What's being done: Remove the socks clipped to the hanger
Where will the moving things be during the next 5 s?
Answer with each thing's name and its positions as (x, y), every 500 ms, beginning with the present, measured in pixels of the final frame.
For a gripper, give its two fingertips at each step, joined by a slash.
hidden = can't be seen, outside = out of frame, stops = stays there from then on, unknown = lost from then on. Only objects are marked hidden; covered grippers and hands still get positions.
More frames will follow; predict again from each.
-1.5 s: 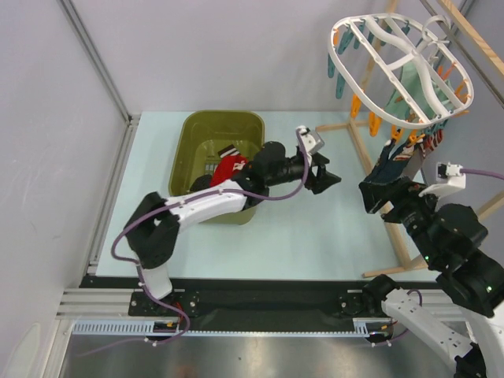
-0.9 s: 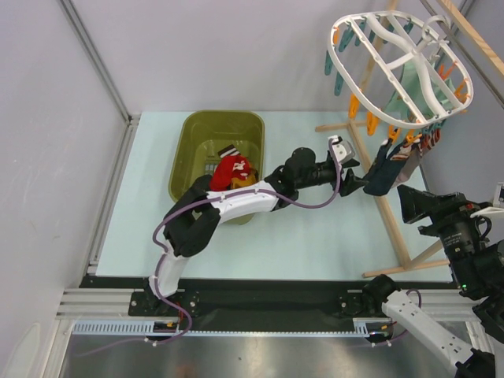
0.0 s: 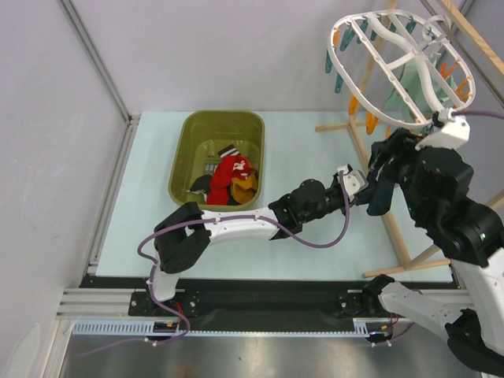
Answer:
navy patterned sock: (376, 177) (375, 174) (373, 172) (372, 169) (375, 171) (379, 174) (326, 170) (247, 166) hidden hidden hidden
navy Santa bear sock: (385, 181) (385, 179) (385, 177) (385, 175) (385, 174) (384, 172) (375, 168) (361, 164) (354, 165) (353, 164) (360, 169)
white clip hanger: (402, 68) (401, 67) (401, 67) (400, 67) (401, 68) (402, 68) (403, 68) (403, 68) (397, 67) stops
robot's left gripper: (369, 187)/(369, 187) (367, 182)/(367, 182) (366, 182)/(366, 182) (367, 186)/(367, 186) (368, 187)/(368, 187) (367, 187)/(367, 187) (304, 146)/(304, 146) (238, 145)/(253, 147) (294, 147)/(305, 163) (334, 155)/(341, 175) (360, 168)/(361, 169)
robot's right gripper: (376, 143)/(401, 151) (383, 131)/(405, 139) (387, 129)/(406, 135) (383, 126)/(400, 131) (380, 123)/(393, 128) (384, 125)/(387, 126) (374, 124)/(377, 125) (356, 115)/(359, 115) (349, 115)/(351, 115) (348, 116)/(350, 116) (351, 116)/(355, 117)

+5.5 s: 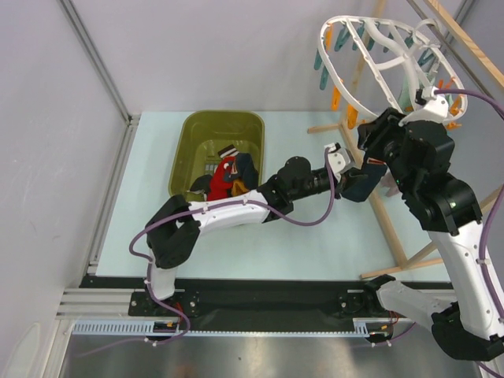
navy Santa bear sock: (368, 174) (370, 174) (372, 173) (375, 171) (379, 168) (375, 175) (373, 181) (375, 188) (376, 190) (375, 187) (373, 187)
robot's left gripper: (366, 174)/(366, 174) (365, 172)/(365, 172) (367, 174)/(367, 174) (368, 171)/(368, 171) (372, 176)/(372, 176) (374, 186)/(374, 186) (373, 186)/(373, 186) (377, 189)/(378, 192) (378, 133)/(387, 151) (383, 132)/(390, 145) (382, 128)/(387, 144)
robot's right gripper: (363, 126)/(376, 131) (370, 132)/(394, 141) (390, 136)/(410, 145) (398, 133)/(411, 143) (392, 131)/(405, 143) (374, 156)/(401, 164) (356, 202)/(384, 202) (360, 210)/(362, 210) (360, 209)/(360, 209) (358, 206)/(358, 206) (357, 206)/(357, 206)

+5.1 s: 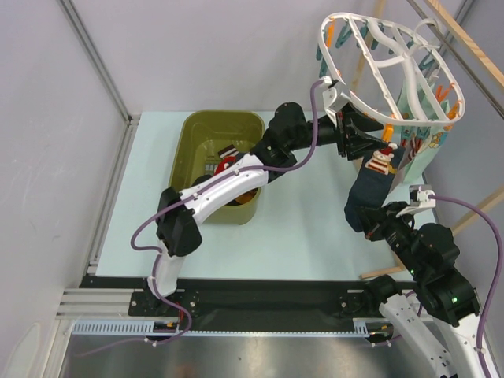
robot's left gripper: (382, 126)/(387, 142) (384, 128)/(387, 143) (382, 129)/(385, 142) (375, 123)/(383, 136) (377, 121)/(385, 133) (359, 132)/(367, 142) (365, 136)/(375, 148) (390, 122)/(399, 138) (362, 136)/(376, 149) (366, 126)/(379, 143) (390, 132)/(398, 150)

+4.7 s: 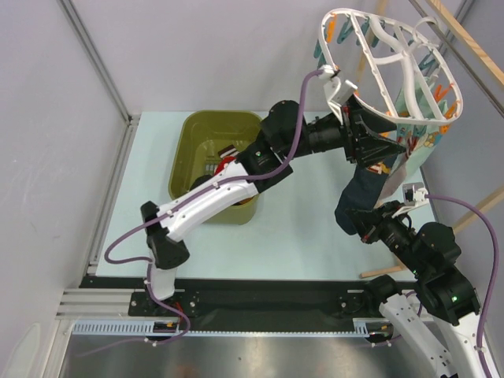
white clip hanger: (391, 67) (393, 69) (395, 72) (394, 72) (394, 71) (398, 70) (402, 69) (401, 68) (397, 66) (391, 67) (391, 68)
robot's left gripper: (395, 125)/(405, 145) (380, 123)/(387, 140) (380, 129)/(386, 144) (383, 131)/(387, 146) (389, 131)/(393, 146) (388, 128)/(395, 143) (383, 127)/(391, 139) (379, 131)/(388, 142) (373, 129)/(381, 137) (372, 122)/(381, 132) (377, 124)/(383, 136)

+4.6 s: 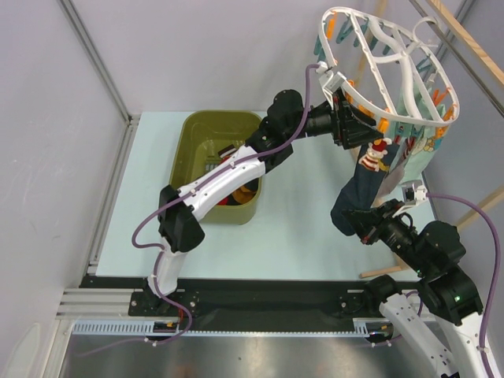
navy Santa bear sock: (362, 187) (363, 187) (364, 187) (358, 179) (355, 174) (351, 169) (335, 166) (328, 163) (323, 161) (317, 157) (314, 154)
robot's left gripper: (375, 122)/(382, 133) (377, 125)/(383, 137) (378, 128)/(382, 140) (344, 149)/(348, 160) (324, 171)/(327, 184) (321, 182)/(321, 192) (310, 180)/(310, 180) (305, 179)/(305, 179) (295, 172)/(295, 172) (286, 164)/(286, 164) (286, 162)/(286, 162)
robot's right gripper: (343, 209)/(343, 209) (342, 209)/(342, 209) (339, 207)/(339, 207) (332, 198)/(332, 198) (330, 190)/(330, 190) (324, 186)/(324, 186) (325, 181)/(342, 181) (339, 154)/(359, 155) (342, 146)/(366, 144) (341, 135)/(364, 131) (340, 129)/(361, 123)

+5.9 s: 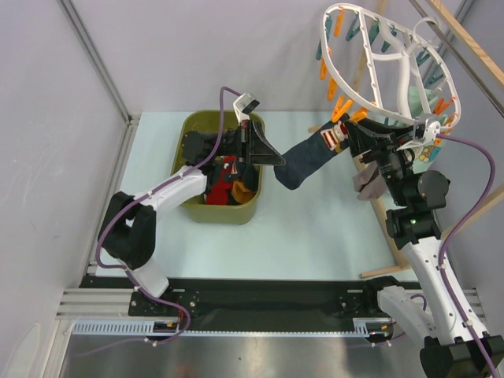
navy Santa bear sock: (315, 152) (317, 152) (319, 151) (318, 151) (317, 150) (317, 150) (315, 150) (315, 150) (302, 163) (268, 181) (243, 165)
robot's left gripper: (285, 161)/(285, 161) (286, 161)/(286, 161) (286, 161)/(286, 161) (286, 160)/(286, 160) (287, 159)/(287, 159) (287, 157)/(287, 157) (287, 157)/(287, 157) (288, 158)/(288, 158) (288, 158)/(288, 158) (275, 139)/(275, 139) (233, 161)/(241, 160)
robot's right gripper: (348, 120)/(359, 116) (353, 116)/(362, 114) (362, 113)/(362, 113) (355, 115)/(367, 114) (353, 111)/(367, 114) (347, 111)/(364, 118) (348, 104)/(362, 108) (347, 104)/(358, 106) (353, 105)/(357, 106) (353, 107)/(357, 108) (346, 108)/(350, 109)

